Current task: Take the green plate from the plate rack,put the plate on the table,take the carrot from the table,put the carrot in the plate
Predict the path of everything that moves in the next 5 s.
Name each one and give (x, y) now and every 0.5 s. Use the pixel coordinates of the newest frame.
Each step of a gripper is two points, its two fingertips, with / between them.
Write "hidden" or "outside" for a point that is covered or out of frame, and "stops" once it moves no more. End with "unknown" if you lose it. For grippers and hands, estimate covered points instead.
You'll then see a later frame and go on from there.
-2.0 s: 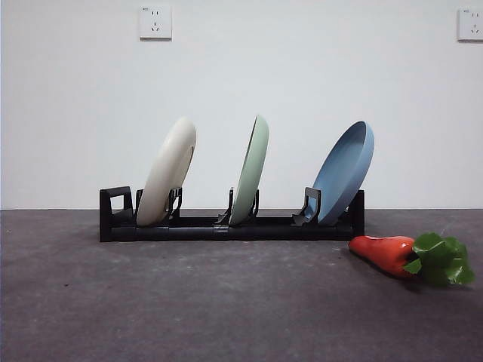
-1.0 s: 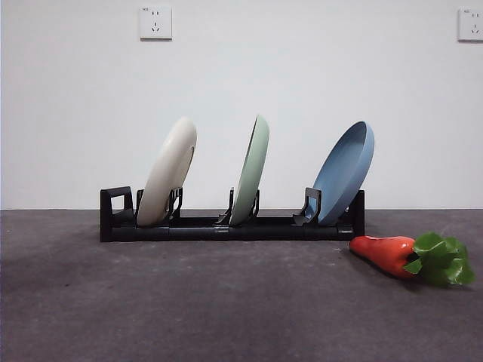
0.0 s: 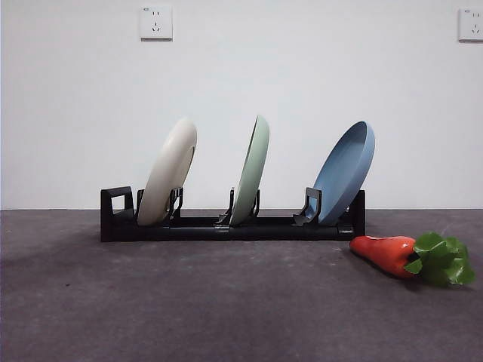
green plate: (250, 170) (250, 170) (250, 170) (250, 170) (251, 169) (251, 102) (211, 106) (206, 203) (220, 266) stops
left gripper: outside (216, 30)/(256, 2) (238, 108)/(281, 94) (252, 138)/(284, 133) (266, 133)/(272, 134) (262, 56)/(269, 56) (236, 84)/(241, 90) (223, 195)/(226, 207) (228, 271)/(230, 287) (255, 108)/(299, 145) outside
right gripper: outside outside outside outside outside outside outside outside outside (432, 69)/(481, 86) (368, 226)/(444, 236)

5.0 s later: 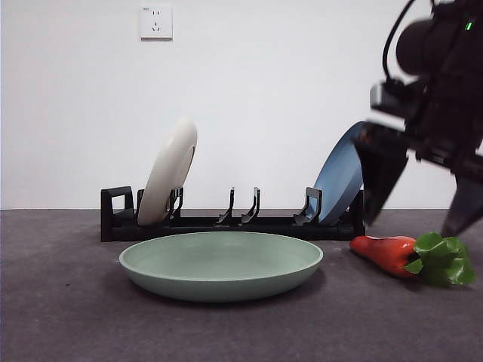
carrot with green leaves: (414, 258) (414, 258) (382, 214) (279, 195) (248, 253) (248, 258) stops
right gripper: (368, 225)/(445, 235) (366, 258)/(421, 251) (345, 221)/(386, 212) (246, 201)/(281, 194) (208, 258)/(254, 248) (203, 198)/(285, 208) (260, 32)/(343, 89) outside outside outside outside

